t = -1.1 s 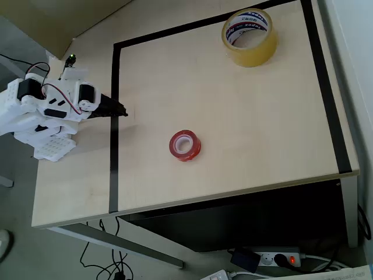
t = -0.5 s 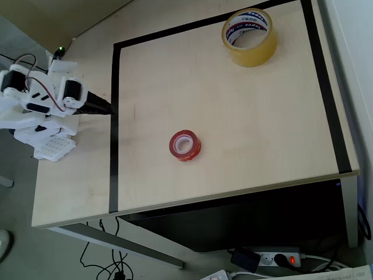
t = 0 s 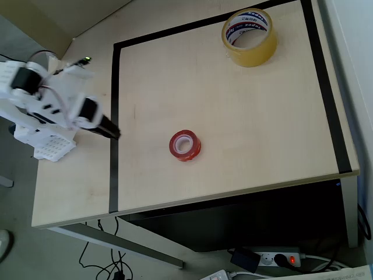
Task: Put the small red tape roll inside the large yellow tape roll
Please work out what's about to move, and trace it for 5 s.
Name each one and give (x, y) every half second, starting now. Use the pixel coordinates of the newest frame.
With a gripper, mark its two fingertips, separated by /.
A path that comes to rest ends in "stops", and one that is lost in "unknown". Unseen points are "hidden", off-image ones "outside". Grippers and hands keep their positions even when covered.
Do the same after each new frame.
small red tape roll: (185, 145) (185, 145) (185, 145) (179, 144) (154, 124) (148, 69) (182, 49) (216, 29) (237, 31) (248, 35) (249, 35)
gripper: (119, 137)/(121, 137) (141, 144)/(157, 142) (147, 150)/(171, 146) (155, 155)/(171, 152) (144, 133)/(148, 131) (149, 78)/(152, 74) (203, 37)/(206, 32) (219, 37)/(221, 32) (222, 44)/(226, 36) (221, 42)/(228, 27) (182, 70)/(187, 65)

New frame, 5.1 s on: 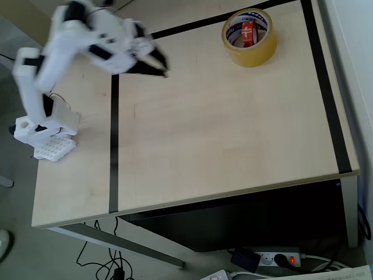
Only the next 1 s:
gripper: (167, 74)/(168, 73) (117, 106)/(117, 106) (114, 110)/(114, 110)

